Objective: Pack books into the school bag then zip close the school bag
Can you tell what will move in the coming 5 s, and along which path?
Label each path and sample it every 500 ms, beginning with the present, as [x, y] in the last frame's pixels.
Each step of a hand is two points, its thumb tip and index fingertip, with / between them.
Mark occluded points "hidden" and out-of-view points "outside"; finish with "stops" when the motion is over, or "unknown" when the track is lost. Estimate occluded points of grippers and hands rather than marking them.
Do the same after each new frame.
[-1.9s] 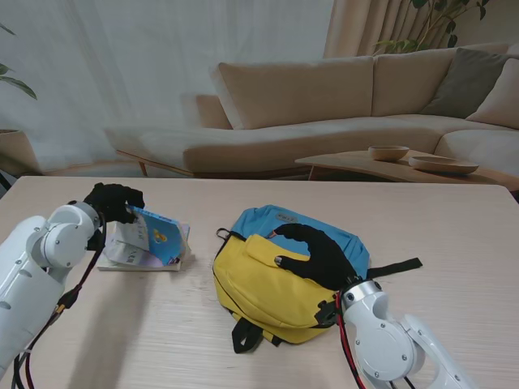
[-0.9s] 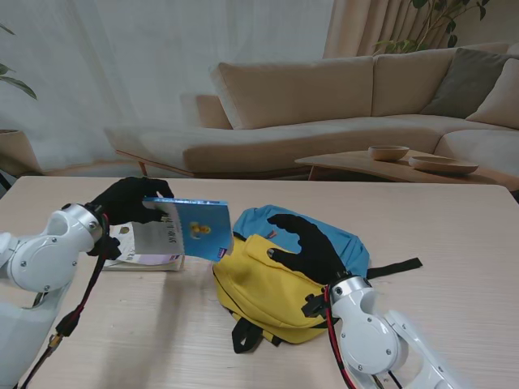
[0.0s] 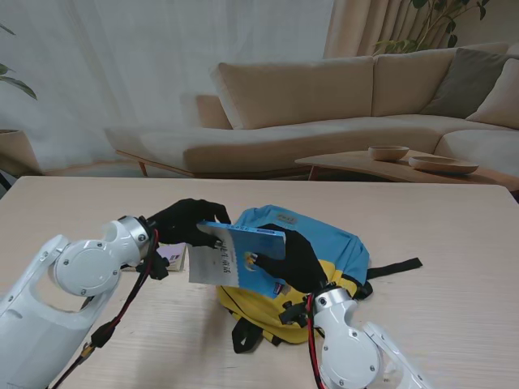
blue and white book: [238, 259] [242, 261] [248, 258] [258, 244] [259, 238] [256, 236] [248, 234] [222, 224] [201, 221] [193, 225] [191, 234]
left robot hand: [220, 244]/[230, 225] [223, 245]/[232, 225] [214, 232]/[223, 211] [203, 234]/[211, 202] [216, 233]/[219, 209] [229, 233]/[223, 214] [223, 235]/[216, 214] [199, 224]/[191, 205] [180, 221]/[170, 202] [173, 227]/[162, 206] [170, 235]/[160, 213]
right robot hand: [251, 258]/[259, 229] [254, 259]/[264, 233] [263, 254]/[272, 232] [274, 240]/[285, 222] [277, 234]/[289, 217] [275, 232]/[288, 217] [274, 236]/[285, 218] [279, 246]/[281, 222] [273, 270]/[269, 242] [251, 306]/[249, 276] [254, 307]/[251, 287]

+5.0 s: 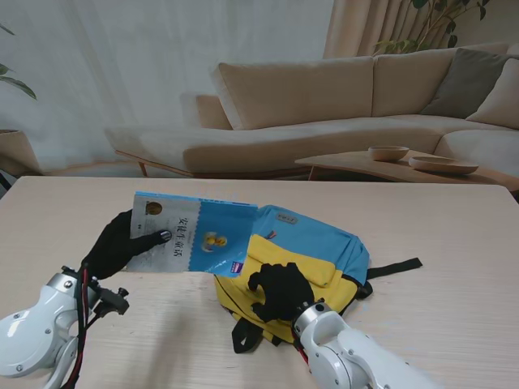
blue and white book: [191, 234] [183, 242] [189, 263] [207, 268] [233, 264] [255, 261] [273, 261] [283, 262] [287, 264] stops
left robot hand: [170, 235]/[160, 213] [162, 242]/[152, 219] [172, 260]/[163, 237] [193, 262]/[183, 243] [217, 257]/[206, 241] [235, 251]/[224, 239] [250, 251]/[239, 240] [259, 253]/[249, 242] [261, 256]/[253, 244] stops
right robot hand: [254, 307]/[251, 287] [261, 284]/[256, 270] [271, 246]/[268, 230] [275, 228]/[272, 211] [273, 230]/[270, 213] [269, 235]/[267, 218] [267, 240]/[265, 223] [265, 242]/[263, 226] stops

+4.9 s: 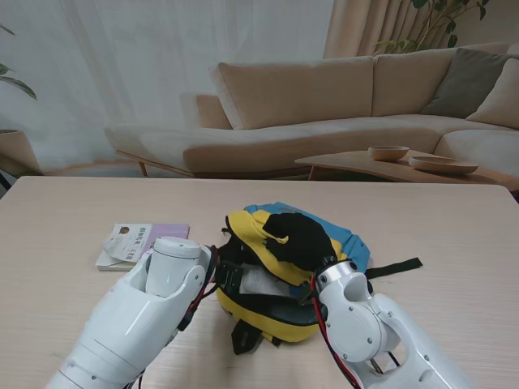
left robot hand: [262, 258]/[255, 246] [260, 264]/[255, 246] [258, 267]/[254, 246] [259, 263]/[253, 245] [247, 255]/[240, 239] [228, 248]/[222, 229] [202, 244]/[197, 220] [187, 241]/[183, 215] [175, 237]/[174, 210] [156, 231]/[159, 205] [144, 231]/[145, 207]
right robot hand: [266, 242]/[264, 227] [266, 242]/[264, 227] [266, 242]/[264, 227] [267, 242]/[264, 226] [267, 241]/[264, 226] [266, 243]/[264, 227] [260, 259]/[257, 245] [254, 283]/[249, 270] [247, 284]/[245, 260] [248, 268]/[248, 234] [256, 260]/[256, 226]

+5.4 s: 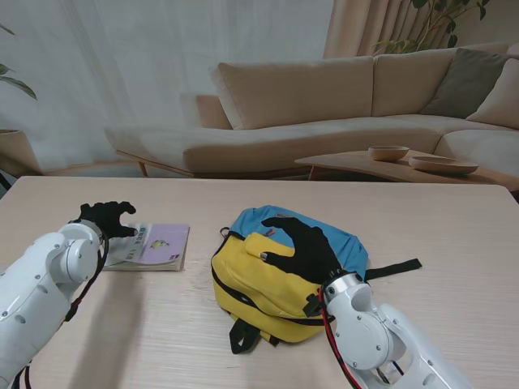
purple and white book: [144, 246] [144, 246] [144, 246] [144, 248] [144, 249] [143, 252] [142, 256] [144, 255] [162, 248] [185, 240] [223, 250]
left robot hand: [136, 232]/[135, 211] [140, 232]/[140, 210] [139, 240]/[148, 216] [137, 244]/[147, 219] [135, 247]/[148, 220] [132, 249]/[141, 224] [127, 250]/[134, 229] [125, 245]/[132, 227] [141, 238]/[148, 218] [163, 229]/[170, 208] [204, 237]/[212, 215]
right robot hand: [262, 256]/[262, 222] [263, 256]/[263, 223] [264, 254]/[264, 222] [264, 254]/[264, 222] [264, 254]/[264, 222] [264, 254]/[264, 221] [264, 253]/[264, 221] [263, 253]/[263, 220] [260, 254]/[259, 219] [255, 256]/[255, 218] [249, 254]/[255, 224]

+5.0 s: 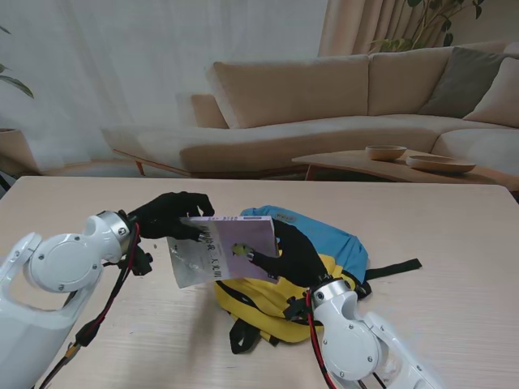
purple and white book: [223, 250] [228, 255] [239, 248] [254, 232] [255, 216] [255, 209] [256, 209] [251, 214] [244, 211] [237, 209] [226, 209]
left robot hand: [204, 237]/[212, 215] [202, 232]/[212, 208] [196, 233]/[204, 206] [187, 238]/[189, 210] [206, 224]/[208, 203] [208, 249]/[212, 214] [199, 258]/[208, 220] [209, 229]/[208, 208] [206, 222]/[202, 202] [202, 215]/[197, 195] [193, 214]/[186, 194]
right robot hand: [249, 254]/[255, 224] [252, 253]/[259, 227] [262, 241]/[269, 219] [276, 220]/[284, 201] [282, 207]/[293, 190] [284, 197]/[296, 182] [284, 196]/[296, 181] [278, 203]/[290, 186] [273, 211]/[285, 191] [268, 221]/[280, 196] [266, 238]/[274, 214]

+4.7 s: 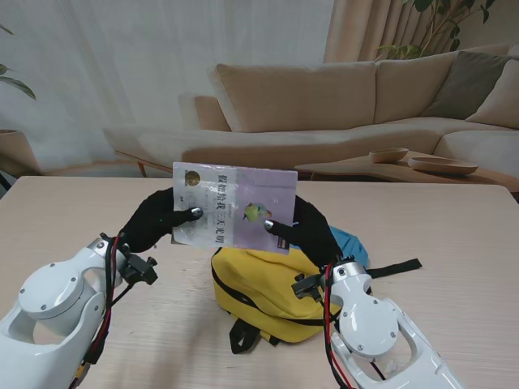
purple and white book: [234, 207] [220, 211] [205, 214] [194, 222] [196, 251] [206, 268] [218, 258] [237, 258] [258, 261] [277, 261] [286, 258]
left robot hand: [201, 212]/[195, 193] [187, 216]/[180, 196] [173, 220]/[165, 198] [163, 227]/[155, 205] [167, 250]/[161, 227] [179, 263]/[174, 241] [192, 254]/[186, 237] [211, 250]/[205, 237] [233, 254]/[225, 241] [251, 253]/[242, 241] [263, 255]/[252, 241]
right robot hand: [266, 224]/[277, 199] [267, 249]/[272, 227] [268, 274]/[267, 256] [270, 285]/[265, 269] [278, 244]/[276, 226] [280, 223]/[277, 207] [277, 227]/[274, 210] [274, 231]/[272, 214] [274, 232]/[271, 216] [271, 235]/[269, 218] [270, 237]/[268, 221]

